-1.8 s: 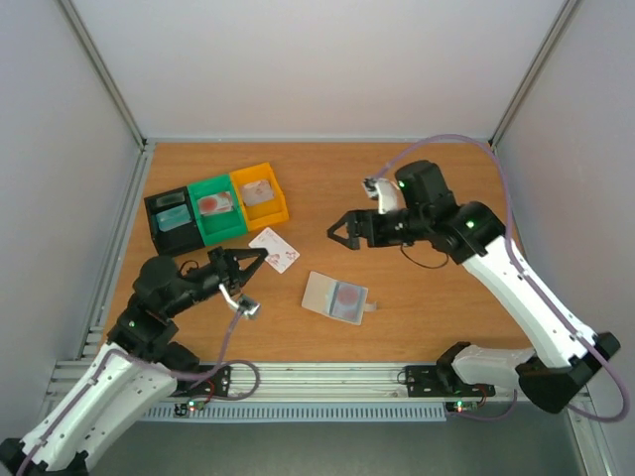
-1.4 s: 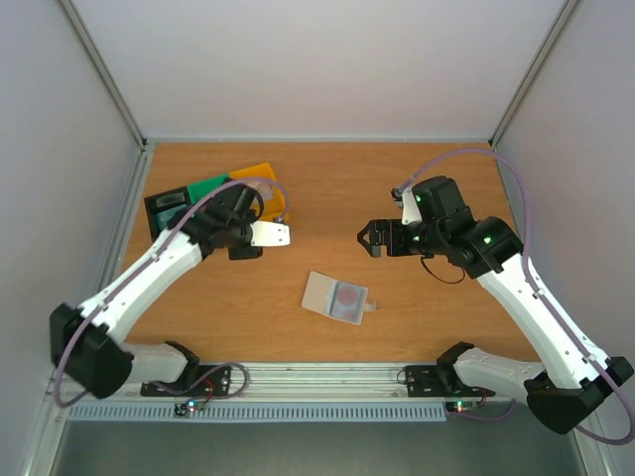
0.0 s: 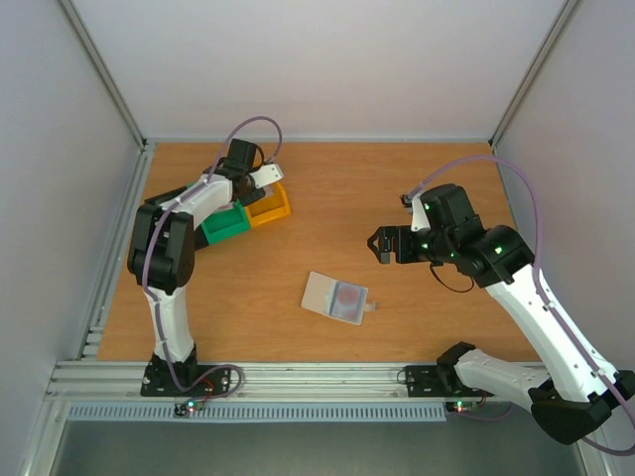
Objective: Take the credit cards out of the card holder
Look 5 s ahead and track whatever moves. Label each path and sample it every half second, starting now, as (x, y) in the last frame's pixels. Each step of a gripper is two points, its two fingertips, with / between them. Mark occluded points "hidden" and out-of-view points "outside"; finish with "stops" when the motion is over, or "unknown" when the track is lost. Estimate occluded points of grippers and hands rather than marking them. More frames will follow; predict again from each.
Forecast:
robot's left gripper: (257, 185)/(257, 185) (254, 179)/(254, 179) (255, 184)/(255, 184) (253, 177)/(261, 194) (257, 171)/(268, 194) (255, 207)/(269, 228) (284, 289)/(306, 289) (308, 293)/(322, 289) (323, 296)/(323, 296) (313, 296)/(313, 296) (311, 302)/(311, 302)
robot's right gripper: (370, 251)/(403, 232) (370, 253)/(404, 234) (371, 254)/(404, 236) (367, 257)/(399, 238) (366, 263)/(395, 247) (368, 291)/(391, 284) (356, 302)/(374, 298) (354, 304)/(369, 301) (354, 302)/(367, 300) (350, 301)/(360, 300) (347, 297)/(355, 295)

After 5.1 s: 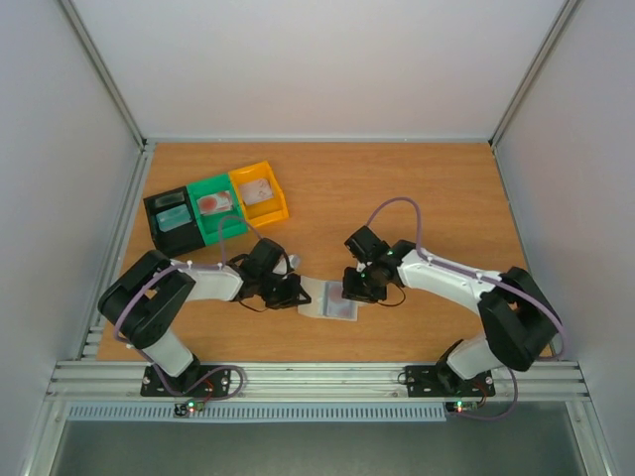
beige card holder: (327, 298) (335, 289) (333, 284) (330, 282) (329, 281) (327, 279) (325, 279) (321, 286) (315, 292) (308, 291) (308, 292)
white card with red circles: (340, 299) (346, 290) (344, 285) (341, 283) (331, 281) (320, 279) (312, 278) (309, 282) (305, 285) (303, 285) hidden
robot's left gripper: (311, 302)/(311, 302) (319, 291)/(319, 291) (317, 287)/(317, 287) (314, 284)/(314, 284) (312, 283)/(312, 283) (309, 283)/(309, 283) (309, 283)/(309, 283) (298, 269)/(298, 269) (302, 285)/(302, 285) (295, 282)/(295, 282) (295, 282)/(295, 282)
robot's right gripper: (344, 297)/(353, 296) (346, 298)/(355, 296) (331, 287)/(339, 285) (325, 283)/(336, 280) (331, 279)/(332, 279) (316, 273)/(321, 272) (326, 272)/(336, 270) (322, 274)/(334, 272) (316, 279)/(330, 277) (309, 281)/(322, 279) (312, 289)/(325, 289)

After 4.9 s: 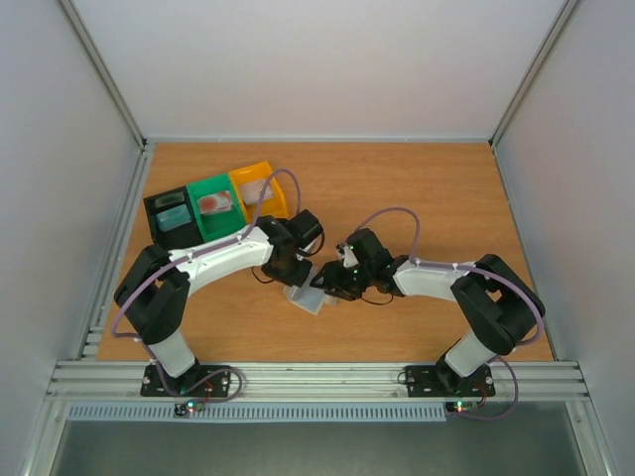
robot's left gripper: (296, 282)/(296, 282) (292, 288)/(292, 288) (296, 293)/(296, 293) (297, 294)/(297, 294) (297, 294)/(297, 294) (294, 294)/(299, 294) (271, 285)/(290, 283) (267, 257)/(278, 252) (305, 268)/(313, 266) (306, 293)/(317, 294) (309, 296)/(316, 297)
robot's right gripper: (311, 289)/(324, 288) (330, 289)/(342, 288) (322, 288)/(333, 284) (320, 296)/(333, 292) (312, 296)/(324, 292) (299, 293)/(310, 289) (292, 286)/(302, 281) (291, 277)/(301, 272) (326, 293)/(337, 288) (333, 306)/(344, 302) (331, 304)/(341, 301)

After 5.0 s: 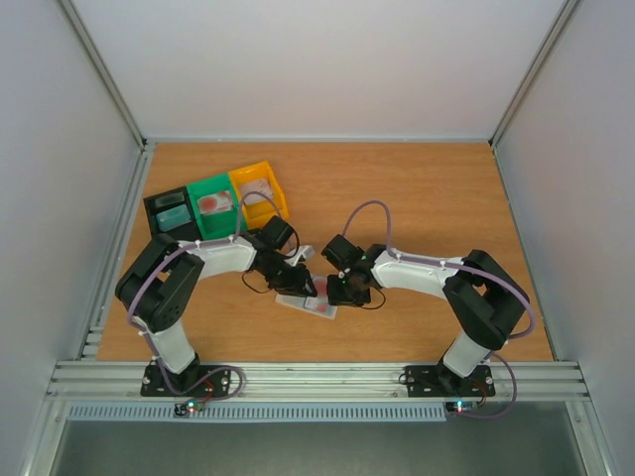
white card with red circles: (319, 295) (319, 293) (313, 288) (297, 272) (286, 280) (285, 284) (297, 260) (317, 216) (316, 205) stops
robot's left gripper: (311, 296)/(318, 296) (322, 294)/(322, 294) (315, 287)/(315, 287) (295, 273)/(295, 273) (280, 280)/(280, 280) (282, 285)/(282, 285) (288, 263)/(288, 281) (305, 235)/(301, 263) (323, 221)/(319, 226) (312, 199)/(310, 206) (320, 213)/(314, 222)
robot's right gripper: (331, 304)/(341, 301) (331, 304)/(341, 301) (330, 298)/(341, 292) (329, 284)/(341, 277) (304, 255)/(315, 230) (298, 285)/(299, 270) (310, 260)/(310, 260) (325, 217)/(325, 217) (323, 211)/(323, 211) stops

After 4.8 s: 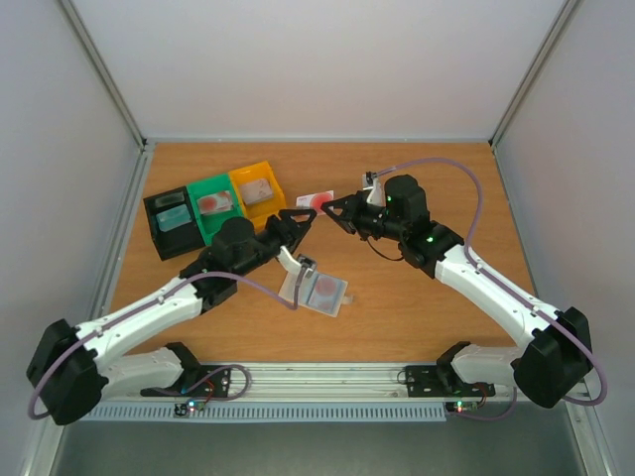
white card with red circles: (316, 203) (310, 199) (304, 194) hidden (217, 201) (217, 201) (217, 201) (217, 203) stops
robot's left gripper: (317, 215)/(312, 225) (317, 209)/(317, 209) (308, 200)/(308, 200) (227, 200)/(227, 200) (224, 205)/(224, 205) (219, 203)/(219, 203) (219, 193)/(219, 193) (219, 187)/(220, 195) (224, 183)/(227, 205) (228, 185)/(232, 206) (231, 196)/(231, 197)
robot's right gripper: (322, 208)/(322, 208) (323, 208)/(323, 208) (317, 206)/(327, 209) (337, 204)/(351, 207) (346, 210)/(364, 214) (348, 214)/(366, 218) (348, 206)/(367, 210) (349, 205)/(368, 209) (349, 205)/(368, 209) (351, 204)/(370, 208) (354, 203)/(373, 205)

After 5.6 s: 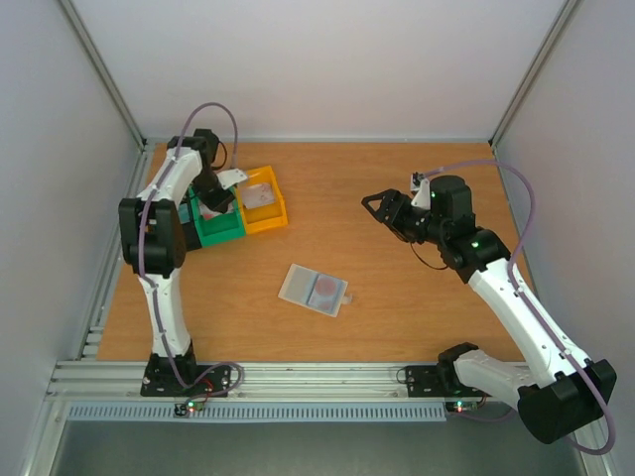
robot's left gripper: (227, 211)/(227, 211) (222, 220)/(222, 220) (217, 212)/(217, 212) (230, 219)/(230, 219) (228, 212)/(228, 212) (231, 210)/(231, 210) (229, 197)/(236, 209) (269, 279)/(264, 311) (282, 285)/(276, 306) (300, 300)/(293, 311) (301, 298)/(294, 311)
robot's right gripper: (361, 207)/(381, 209) (363, 208)/(383, 211) (365, 210)/(386, 213) (366, 211)/(387, 214) (369, 211)/(389, 213) (370, 213)/(392, 215) (353, 247)/(375, 244) (326, 286)/(344, 279) (327, 297)/(343, 293) (327, 291)/(338, 288) (326, 285)/(337, 282)

